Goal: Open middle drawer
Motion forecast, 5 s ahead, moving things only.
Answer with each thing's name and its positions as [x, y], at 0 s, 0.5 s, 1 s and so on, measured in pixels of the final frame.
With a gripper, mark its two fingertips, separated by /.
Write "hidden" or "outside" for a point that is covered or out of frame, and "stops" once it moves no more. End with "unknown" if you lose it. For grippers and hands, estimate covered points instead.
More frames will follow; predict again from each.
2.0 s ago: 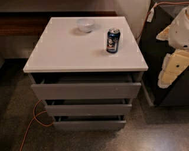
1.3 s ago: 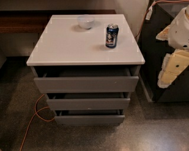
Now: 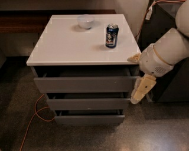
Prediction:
robot gripper: [128, 60]/[133, 102] [119, 69]/[123, 111] [113, 77]/[114, 116] [106, 81]/[108, 120] [101, 84]/[105, 122] [99, 87]/[102, 123] [97, 90]/[100, 123] [96, 92]/[99, 123] [96, 93]/[99, 123] [96, 93]/[98, 122] [96, 93]/[98, 120]

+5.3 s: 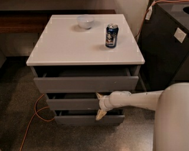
gray drawer: [89, 101] [89, 101] [89, 101] [88, 101] [88, 103] [88, 104] stops
robot gripper: [97, 93]/[97, 119] [99, 93]/[97, 117] [98, 94]/[96, 113] [97, 97]/[95, 108] [96, 101]/[95, 108] [96, 103]/[95, 110] [95, 104]/[94, 111] [94, 104]/[93, 111] [92, 107]/[92, 111] stops

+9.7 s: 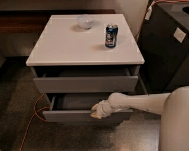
robot gripper: [92, 109]/[91, 115] [91, 111]/[91, 128] [90, 113]/[90, 140] [90, 114]/[90, 144] [91, 114]/[91, 131] [93, 112]/[92, 119] [94, 108]/[94, 109] [95, 105]/[95, 106] [95, 104]/[95, 105] [95, 105]/[95, 106] [94, 106]/[94, 107]

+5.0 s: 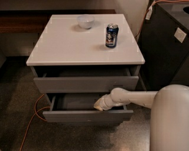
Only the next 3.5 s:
gray drawer: [88, 108] [88, 109] [88, 110] [88, 112] [88, 114] [88, 116] [88, 118] [88, 119]
robot gripper: [94, 106]/[94, 107] [93, 108]/[93, 109] [92, 110]/[92, 111] [91, 112]/[91, 114] [89, 116]/[89, 117] [87, 119]/[88, 121] [86, 122]/[86, 124] [84, 124]/[84, 126]

